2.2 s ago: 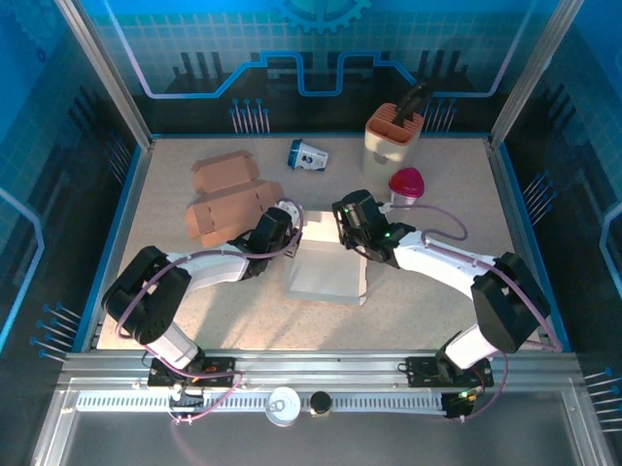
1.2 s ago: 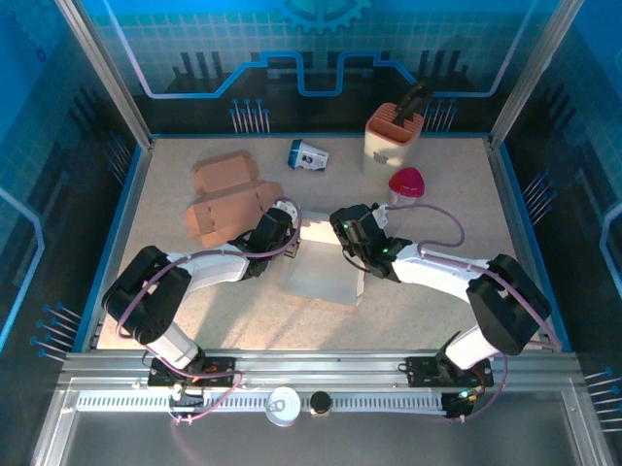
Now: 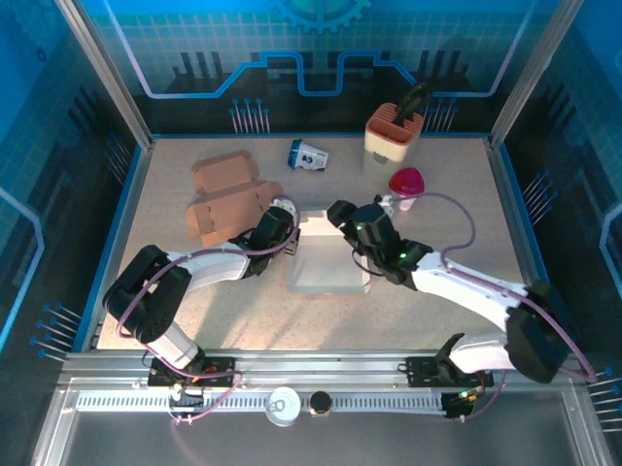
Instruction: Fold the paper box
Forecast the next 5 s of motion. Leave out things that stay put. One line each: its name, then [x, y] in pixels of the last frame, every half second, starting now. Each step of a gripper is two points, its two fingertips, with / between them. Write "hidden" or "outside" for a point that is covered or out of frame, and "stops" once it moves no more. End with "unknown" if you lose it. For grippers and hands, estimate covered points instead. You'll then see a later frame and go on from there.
robot's left gripper: [289, 229]/[289, 229] [289, 228]/[290, 228] [290, 222]/[290, 222] [290, 220]/[290, 220] [291, 218]/[291, 219] [292, 219]/[293, 219] [295, 219]/[295, 219] [296, 218]/[296, 218] [296, 217]/[296, 217] [302, 227]/[303, 227] [312, 220]/[312, 220]
robot's right gripper: [336, 208]/[351, 225] [393, 218]/[402, 224] [372, 225]/[380, 227] [361, 228]/[370, 228] [362, 236]/[373, 235] [367, 240]/[379, 239] [372, 237]/[380, 236] [365, 225]/[374, 223] [358, 229]/[369, 225] [375, 243]/[389, 238] [389, 256]/[397, 256]

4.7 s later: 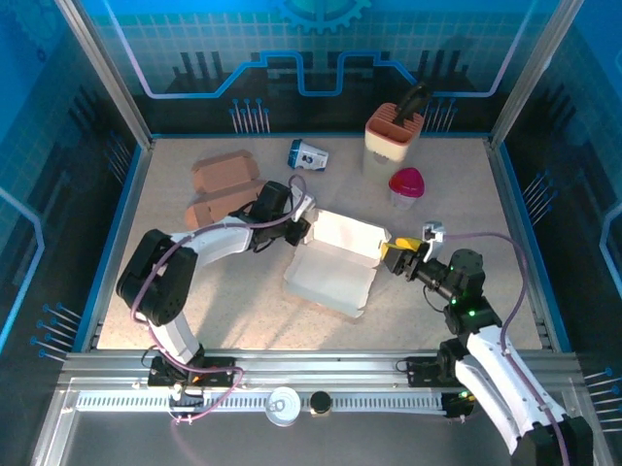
white paper box: [336, 260] [338, 254] [338, 252] [338, 249] [339, 245] [340, 242] [342, 241] [343, 240] [342, 243] [340, 245] [335, 246]
robot's right gripper: [384, 245]/[396, 241] [390, 261]/[398, 262] [380, 254]/[387, 254] [377, 246]/[383, 246] [371, 235]/[379, 235] [372, 227]/[377, 228] [374, 236]/[380, 237] [376, 231]/[379, 232] [372, 230]/[374, 230] [390, 227]/[395, 228] [384, 235]/[389, 236]

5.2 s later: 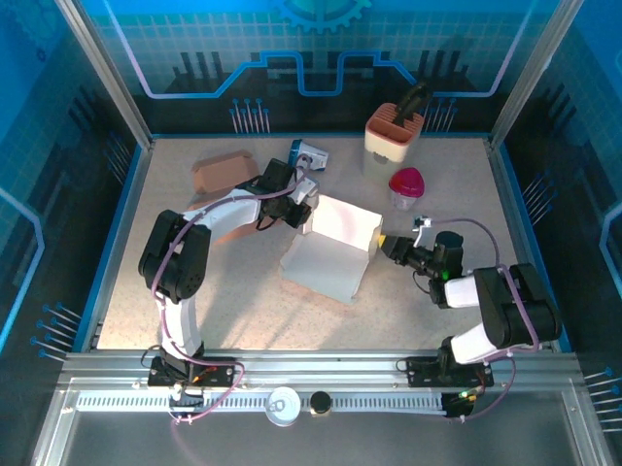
white paper box: [333, 247] [336, 246] [336, 245] [337, 241] [338, 239] [340, 235] [340, 235] [331, 239] [326, 243] [321, 242] [317, 242]
robot's right gripper: [381, 238]/[386, 238] [382, 237]/[388, 237] [379, 235]/[386, 236] [375, 228]/[382, 228] [373, 223]/[381, 224] [377, 219]/[383, 220] [375, 221]/[380, 221] [369, 229]/[376, 229] [363, 241]/[371, 240] [359, 244]/[367, 242] [354, 248]/[365, 245]

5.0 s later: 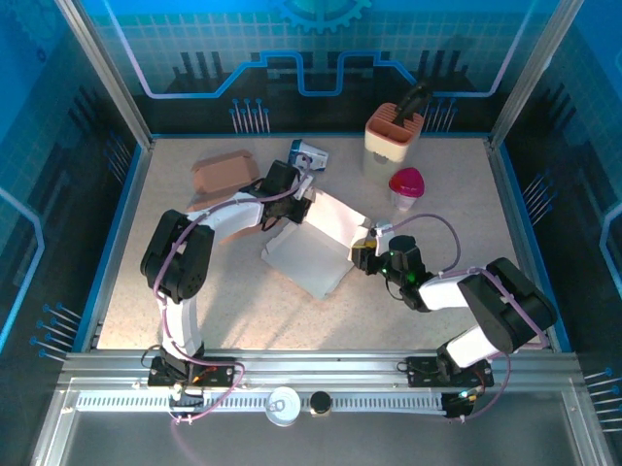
white paper box: [317, 242] [319, 245] [324, 249] [326, 254] [327, 257] stops
robot's left gripper: [304, 209]/[304, 209] [306, 211]/[306, 211] [304, 219]/[304, 219] [303, 225]/[304, 225] [291, 237]/[306, 239] [288, 240]/[308, 241] [287, 243]/[306, 243] [318, 242]/[334, 240] [351, 222]/[365, 218] [335, 226]/[346, 216] [333, 225]/[340, 216]

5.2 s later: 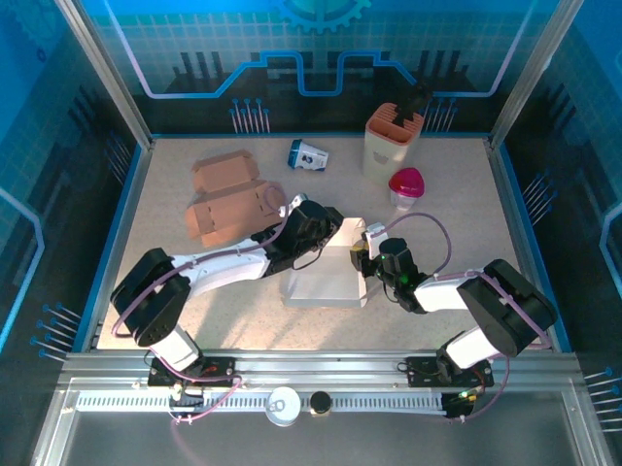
white paper box: [326, 261] [319, 260] [313, 258] [308, 256] [308, 254] [308, 254] [309, 255] [311, 257] [312, 259] [306, 256] [296, 261]
robot's left gripper: [333, 224]/[339, 217] [335, 225]/[339, 221] [334, 227]/[336, 224] [326, 230]/[333, 221] [292, 216]/[300, 201] [278, 213]/[289, 200] [278, 214]/[290, 202] [285, 215]/[297, 202] [300, 222]/[307, 204] [299, 211]/[301, 199] [299, 208]/[299, 208]
robot's right gripper: [354, 249]/[364, 245] [354, 249]/[364, 245] [350, 248]/[356, 245] [345, 247]/[352, 244] [350, 242]/[362, 240] [338, 216]/[351, 218] [341, 224]/[353, 223] [352, 227]/[352, 227] [355, 224]/[355, 224] [350, 221]/[350, 221] [345, 228]/[345, 228]

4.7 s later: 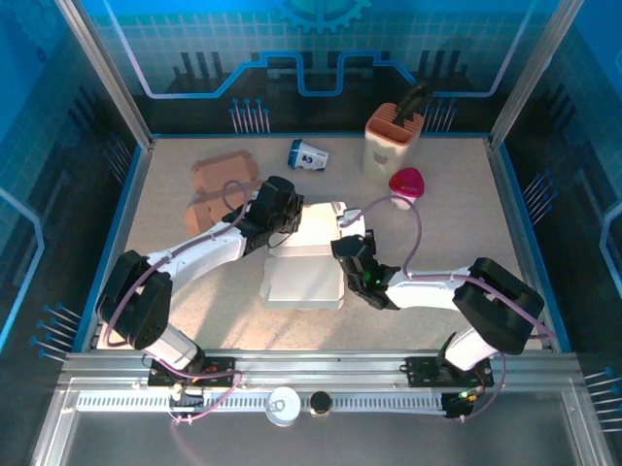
white paper box: [304, 255] [291, 264] [288, 260] [293, 249] stops
robot's left gripper: [299, 207]/[300, 202] [299, 214]/[299, 213] stops
robot's right gripper: [350, 222]/[350, 222] [336, 235]/[351, 230] [344, 246]/[352, 243] [338, 255]/[346, 250] [334, 246]/[342, 241] [333, 242]/[339, 237] [327, 245]/[333, 241] [325, 241]/[332, 237] [325, 232]/[334, 229] [330, 227]/[331, 227] [328, 228]/[334, 228]

